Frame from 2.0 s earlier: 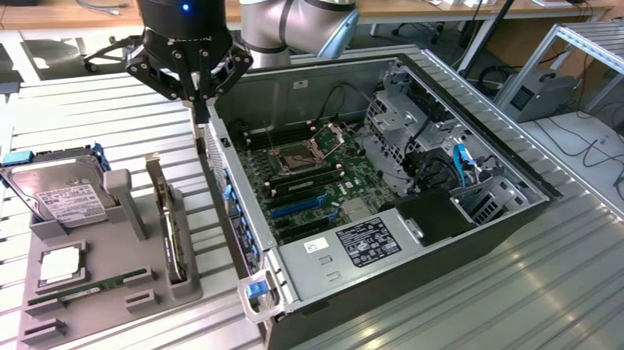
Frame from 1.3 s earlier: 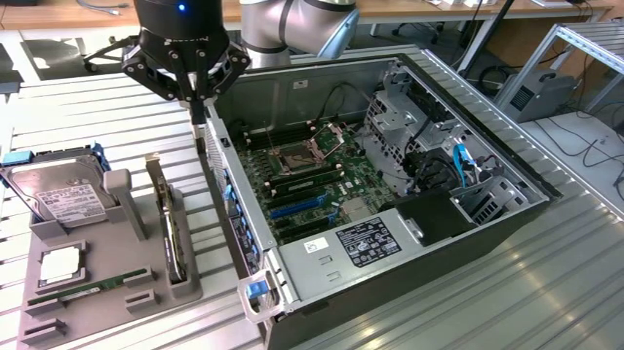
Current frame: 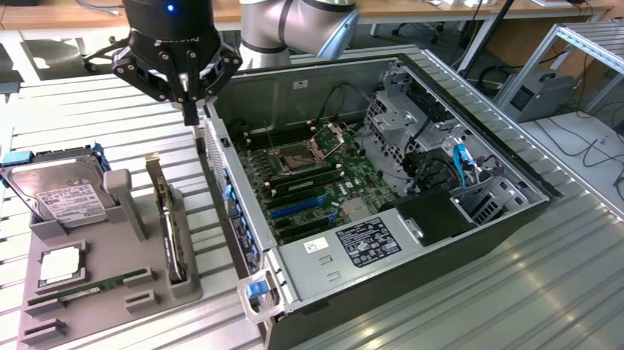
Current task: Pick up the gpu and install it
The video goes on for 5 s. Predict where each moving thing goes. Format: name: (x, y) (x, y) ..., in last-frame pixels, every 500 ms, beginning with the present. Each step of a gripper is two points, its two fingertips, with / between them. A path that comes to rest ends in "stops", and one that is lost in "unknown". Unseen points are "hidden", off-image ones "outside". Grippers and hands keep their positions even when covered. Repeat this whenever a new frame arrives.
gripper: (193, 119)/(192, 120) (190, 120)/(190, 120) (187, 121)/(186, 121) (184, 121)/(184, 121) (182, 122)/(181, 122) (180, 122)/(179, 122) (177, 122)/(177, 122) (176, 123)/(175, 123) (174, 123)/(173, 123) stops

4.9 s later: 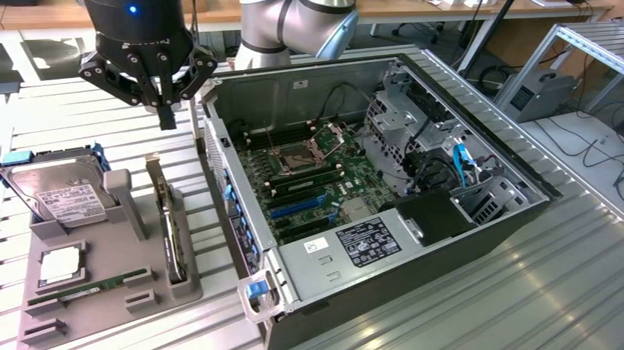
gripper: (170, 124)/(169, 124) (167, 124)/(167, 124) (165, 124)/(164, 124) (162, 125)/(161, 125) (158, 125)/(158, 126) (155, 126)/(155, 126) (153, 126)/(152, 127) (144, 128)/(143, 128) (126, 131)/(125, 131) (117, 133)/(117, 133) (118, 141)/(118, 141)

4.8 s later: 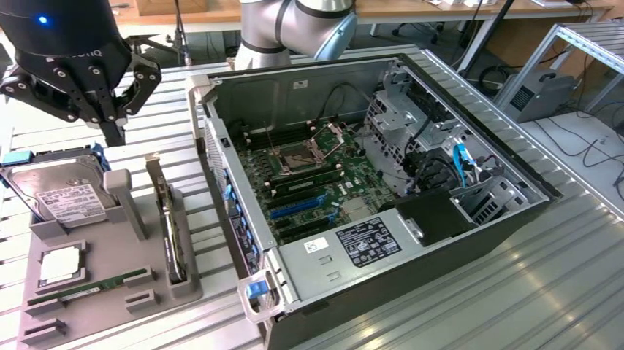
gripper: (118, 139)/(118, 139) (119, 142)/(118, 142) (119, 143)/(118, 144) (119, 145)/(118, 145) (119, 147)/(119, 147) (119, 148)/(119, 148) (120, 150)/(119, 150) (120, 151)/(119, 152) stops

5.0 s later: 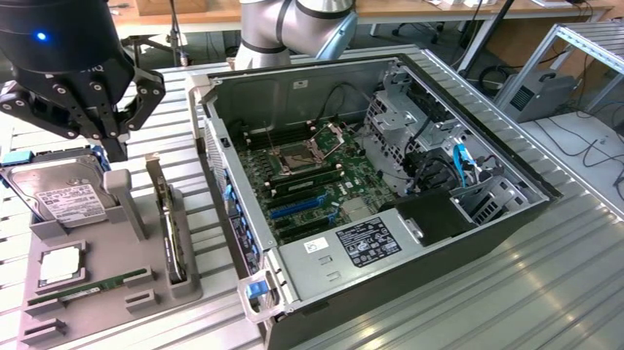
gripper: (121, 156)/(120, 156) (121, 157)/(120, 157) (121, 158)/(120, 158) (121, 160)/(121, 160) (121, 161)/(121, 161) (122, 164)/(121, 164) (122, 165)/(121, 165) (122, 166)/(122, 166) (122, 168)/(122, 168) stops

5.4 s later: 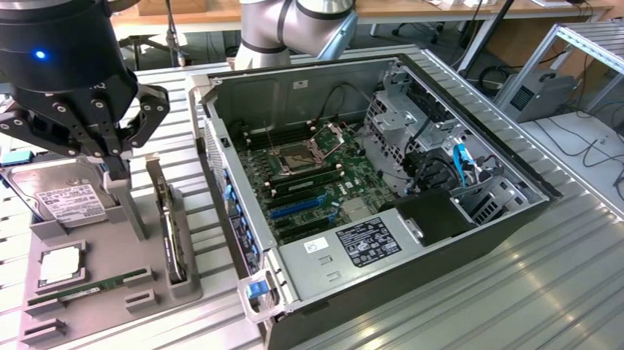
gripper: (123, 173)/(123, 173) (124, 175)/(123, 175) (124, 176)/(123, 176) (124, 176)/(123, 176) (124, 176)/(123, 176) (127, 176)/(120, 177) (139, 173)/(107, 179) (143, 172)/(102, 179) stops

